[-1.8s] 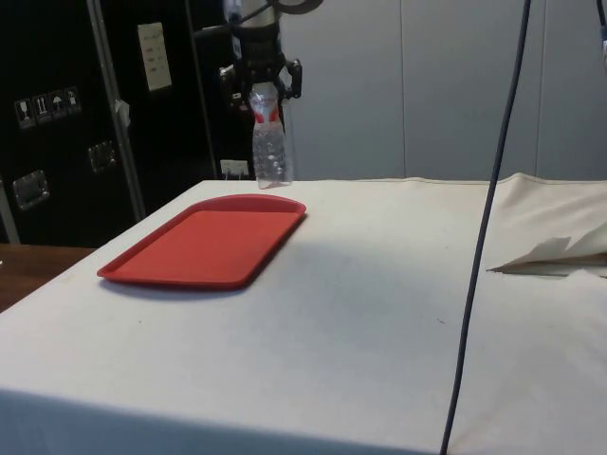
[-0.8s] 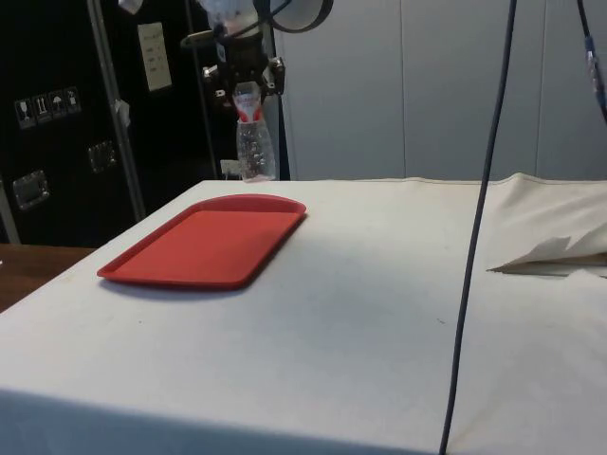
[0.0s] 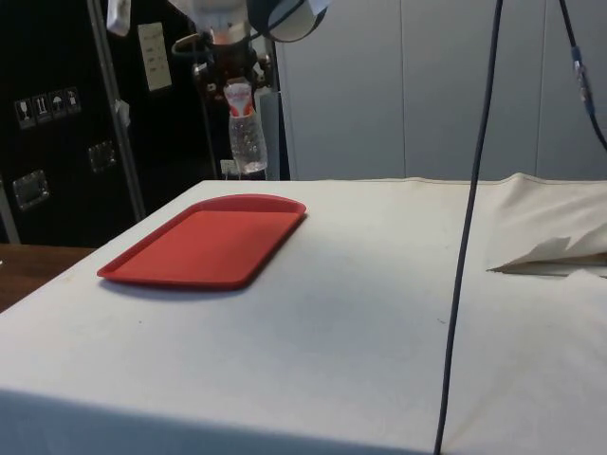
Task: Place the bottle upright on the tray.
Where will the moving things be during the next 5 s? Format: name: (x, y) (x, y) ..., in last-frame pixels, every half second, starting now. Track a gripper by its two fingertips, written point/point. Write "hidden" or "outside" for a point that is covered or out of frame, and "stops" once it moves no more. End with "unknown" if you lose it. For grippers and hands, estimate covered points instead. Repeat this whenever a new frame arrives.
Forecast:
clear plastic bottle with red label: (244, 119) (241, 117) (234, 118) (227, 132) (220, 146) (216, 160) (215, 170) (213, 173) (216, 177) stops
black two-finger robot gripper: (230, 107)/(252, 103) (228, 104)/(249, 100) (220, 106)/(243, 102) (213, 120)/(235, 117) (206, 135)/(228, 132) (202, 149)/(225, 145) (200, 159)/(223, 155) (200, 162)/(223, 158) (203, 167)/(226, 163) stops

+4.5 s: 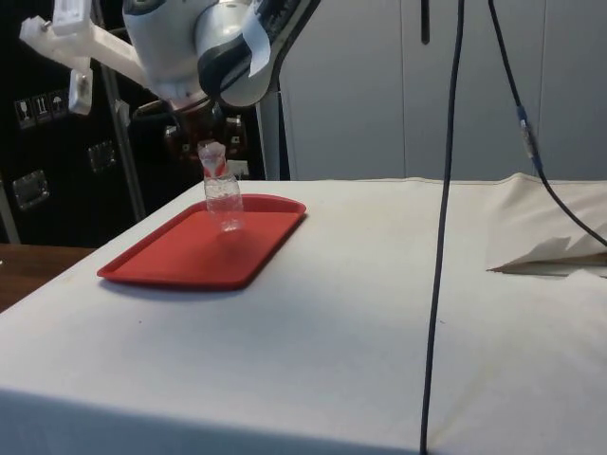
black two-finger robot gripper: (203, 168)/(226, 162) (201, 171)/(223, 164) (197, 173)/(221, 167) (197, 173)/(221, 167) (199, 172)/(222, 166) (195, 170)/(218, 164) stops

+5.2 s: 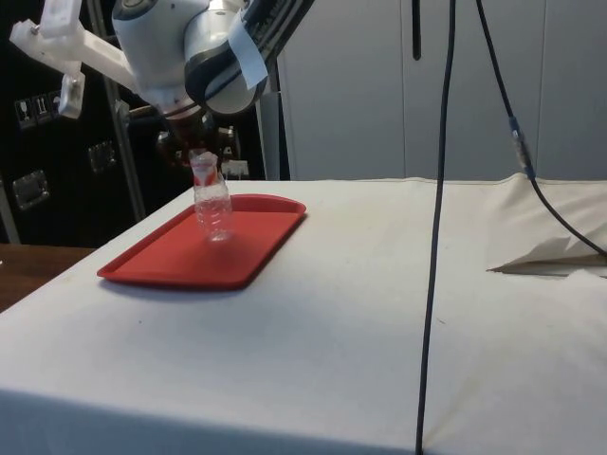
black two-finger robot gripper: (193, 174)/(217, 168) (193, 174)/(218, 168) (193, 174)/(218, 168) (191, 175)/(220, 168) (188, 176)/(223, 168) (184, 177)/(227, 169) (180, 178)/(233, 168) (171, 163)/(226, 154) (158, 155)/(214, 146) (155, 141)/(211, 133) (153, 124)/(210, 119)

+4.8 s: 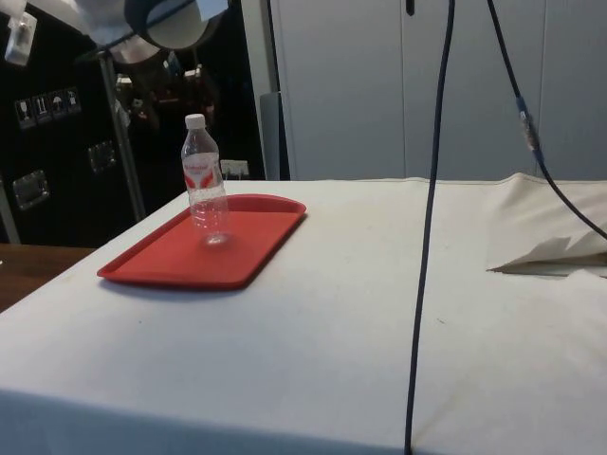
black two-finger robot gripper: (155, 128)/(211, 122) (150, 118)/(208, 114) (147, 120)/(204, 116) (143, 116)/(201, 112) (139, 109)/(197, 105) (136, 105)/(193, 101) (135, 94)/(193, 90) (134, 82)/(192, 79) (133, 71)/(191, 68) (134, 65)/(192, 62) (136, 60)/(193, 57)

